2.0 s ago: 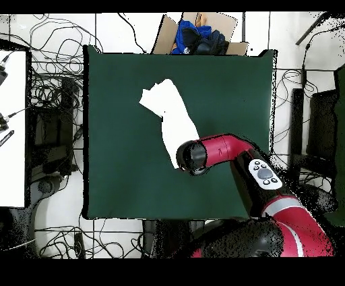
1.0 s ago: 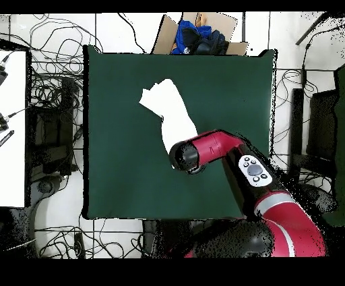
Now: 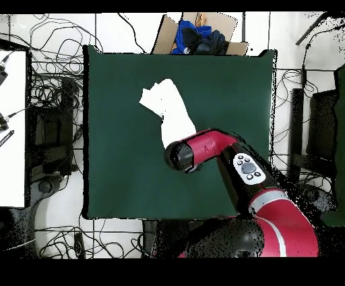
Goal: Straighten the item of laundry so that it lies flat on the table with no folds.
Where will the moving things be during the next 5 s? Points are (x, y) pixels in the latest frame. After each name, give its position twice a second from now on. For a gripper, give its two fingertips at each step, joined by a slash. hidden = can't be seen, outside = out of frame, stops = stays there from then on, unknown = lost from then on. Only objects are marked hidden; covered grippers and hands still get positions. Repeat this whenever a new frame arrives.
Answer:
white garment: (174, 124) (174, 124) (174, 124) (174, 124) (174, 125) (176, 134) (179, 143) (180, 145) (178, 147) (177, 147) (174, 149)
gripper: (184, 159)/(184, 159) (184, 158)/(184, 158) (185, 157)/(185, 157) (189, 150)/(189, 150) (185, 151)/(185, 151) (190, 159)/(190, 159) (194, 164)/(194, 164) (192, 163)/(192, 163) (190, 163)/(190, 163) (186, 165)/(186, 165) (175, 165)/(175, 165)

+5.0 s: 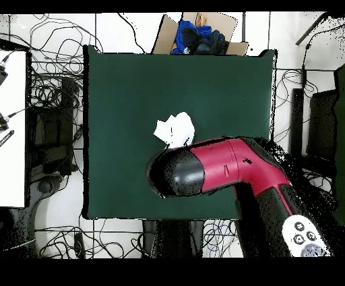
white garment: (174, 149) (174, 149) (175, 153) (179, 157) (181, 159) (183, 160) stops
gripper: (175, 165)/(175, 165) (173, 167)/(173, 167) (171, 176)/(171, 176) (176, 186)/(176, 186) (184, 196)/(184, 196) (191, 197)/(191, 197) (197, 196)/(197, 196) (198, 199)/(198, 199) (196, 202)/(199, 198) (195, 204)/(200, 196) (195, 197)/(200, 189)

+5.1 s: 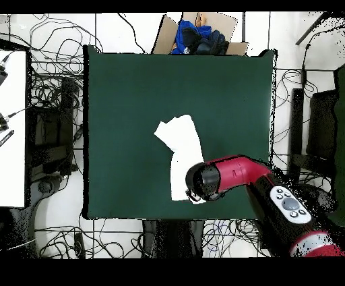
gripper: (195, 192)/(201, 184) (188, 171)/(194, 164) (179, 150)/(186, 143) (174, 144)/(181, 136) (169, 139)/(175, 131) (168, 134)/(175, 126) (166, 129)/(173, 121) (166, 124)/(173, 117) (165, 121)/(172, 113) (162, 123)/(169, 116) (158, 126)/(165, 119)

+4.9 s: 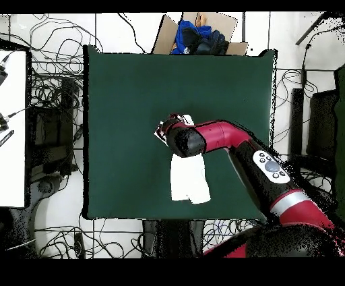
white garment: (184, 160) (184, 160) (184, 160) (184, 160) (184, 160) (184, 160) (185, 160) (185, 160) (187, 160) (191, 160) (193, 159)
gripper: (160, 125)/(166, 118) (157, 129)/(163, 122) (157, 132)/(163, 125) (157, 133)/(163, 126) (156, 134)/(162, 126) (156, 133)/(162, 126) (160, 129)/(160, 129) (160, 129)/(160, 129) (166, 130)/(166, 130) (178, 128)/(178, 128) (189, 133)/(189, 133)

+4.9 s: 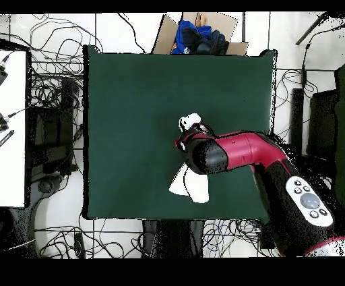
white garment: (192, 160) (198, 158) (203, 153) (198, 137) (190, 132) (189, 132) (187, 132) (179, 135) (179, 136) (178, 146) (178, 152)
gripper: (189, 132)/(189, 132) (200, 138)/(200, 138) (208, 137)/(208, 137) (202, 131)/(202, 131) (186, 132)/(186, 132) (179, 131)/(179, 131) (179, 132)/(179, 132) (173, 134)/(173, 134) (166, 139)/(166, 139) (169, 162)/(169, 162) (169, 169)/(169, 169)

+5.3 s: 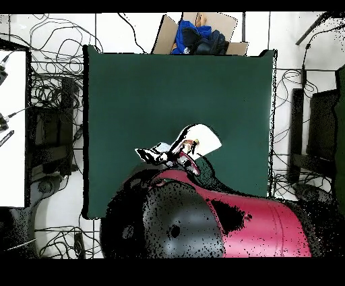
white garment: (182, 149) (175, 136) (183, 134) (173, 137) (179, 130) (170, 122) (173, 121) (184, 120) (195, 122) (182, 121) (219, 117)
gripper: (165, 164)/(165, 164) (167, 143)/(167, 143) (168, 143)/(168, 143) (170, 144)/(170, 144) (156, 132)/(156, 132) (163, 128)/(163, 128) (173, 122)/(173, 122) (186, 121)/(186, 121) (182, 124)/(182, 124) (201, 119)/(201, 119) (234, 120)/(234, 120)

